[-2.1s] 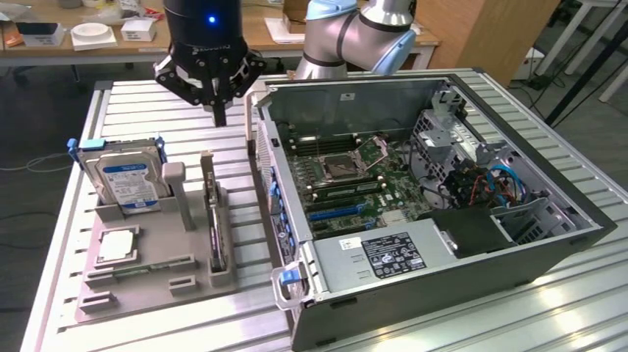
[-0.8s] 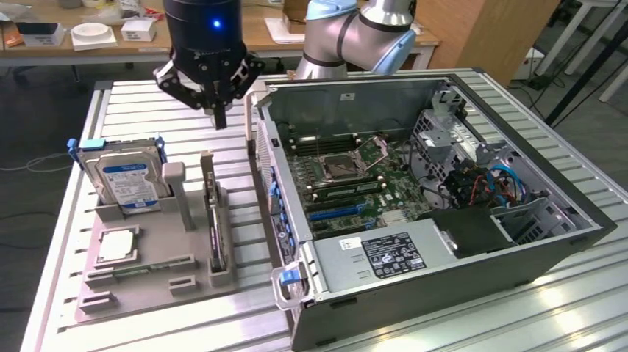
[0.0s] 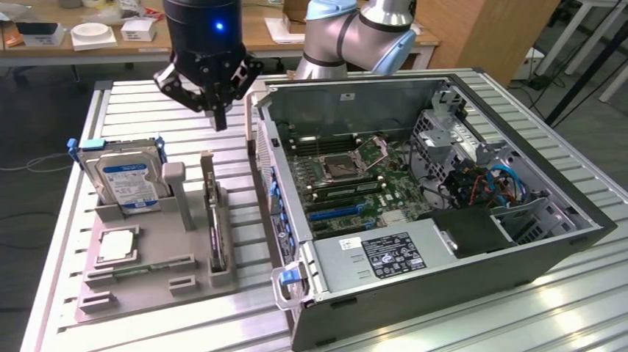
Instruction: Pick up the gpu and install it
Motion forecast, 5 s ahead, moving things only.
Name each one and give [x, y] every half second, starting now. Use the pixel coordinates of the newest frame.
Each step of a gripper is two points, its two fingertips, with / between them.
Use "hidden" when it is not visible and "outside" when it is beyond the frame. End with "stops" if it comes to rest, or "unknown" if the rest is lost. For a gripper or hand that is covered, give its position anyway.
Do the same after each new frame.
gripper: [220, 128]/[219, 128] [219, 129]/[219, 129] [220, 129]/[219, 130] [220, 130]/[220, 130] [221, 131]/[220, 131] [221, 132]/[221, 132] [222, 132]/[221, 132] [222, 133]/[221, 133] [221, 135]/[221, 135] [222, 139]/[221, 139] [221, 144]/[220, 144]

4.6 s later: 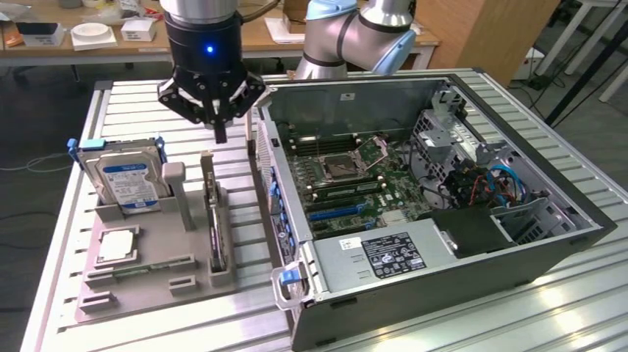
gripper: [222, 140]/[221, 140] [221, 145]/[220, 146] [222, 152]/[211, 153] [226, 161]/[206, 165] [228, 176]/[208, 180] [229, 184]/[209, 187] [230, 191]/[210, 194] [227, 198]/[207, 202] [223, 205]/[203, 208] [222, 213]/[203, 216] [223, 218]/[203, 222]

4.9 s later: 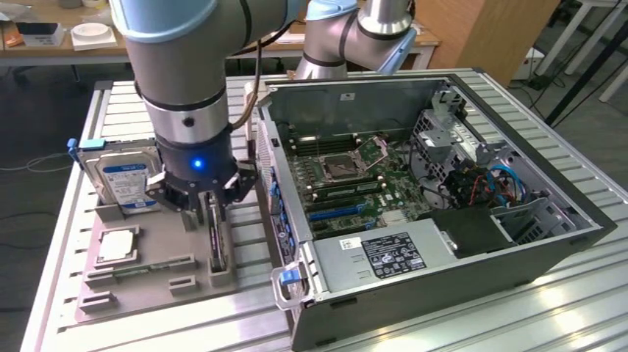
graphics card: [214, 217] [214, 217] [214, 217] [214, 217] [214, 217] [214, 217] [214, 217] [214, 216] [213, 214] [213, 213] [212, 203]
gripper: [223, 217]/[203, 221] [224, 221]/[205, 224] [225, 224]/[206, 228] [225, 229]/[206, 232] [225, 230]/[206, 234] [225, 232]/[207, 236] [225, 232]/[207, 236] [222, 233]/[210, 235] [222, 233]/[210, 235] [221, 229]/[209, 232] [220, 221]/[208, 223]

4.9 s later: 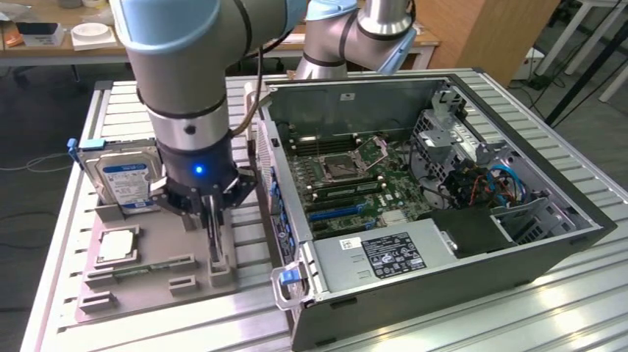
graphics card: [212, 205] [210, 196] [208, 185] [205, 173] [203, 158] [201, 144] [198, 133] [196, 122] [208, 117] [229, 116] [250, 116]
gripper: [220, 222]/[208, 225] [219, 214]/[206, 216] [217, 204]/[204, 206] [215, 194]/[202, 196] [213, 182]/[199, 184] [211, 170]/[196, 172] [209, 157]/[194, 159] [207, 145]/[191, 147] [215, 144]/[199, 146] [235, 142]/[220, 144] [255, 140]/[240, 141]

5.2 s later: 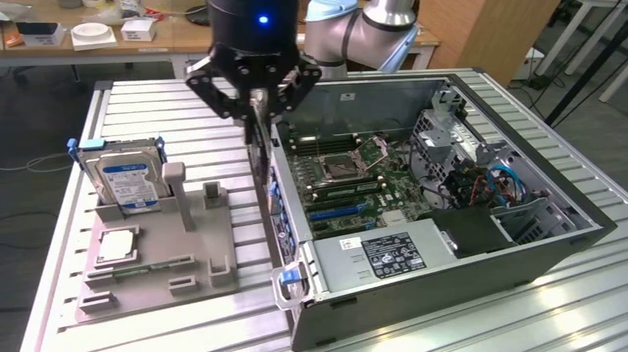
graphics card: [259, 115] [278, 115] [296, 115] [314, 114] [327, 114] [341, 113] [355, 113] [369, 112] [383, 111] [390, 111] [391, 111]
gripper: [262, 139]/[248, 141] [281, 137]/[267, 139] [299, 135]/[285, 137] [316, 134]/[303, 136] [332, 132]/[319, 134] [347, 131]/[335, 133] [362, 130]/[350, 132] [376, 129]/[365, 131] [391, 128]/[380, 130] [400, 127]/[389, 129] [400, 127]/[389, 129]

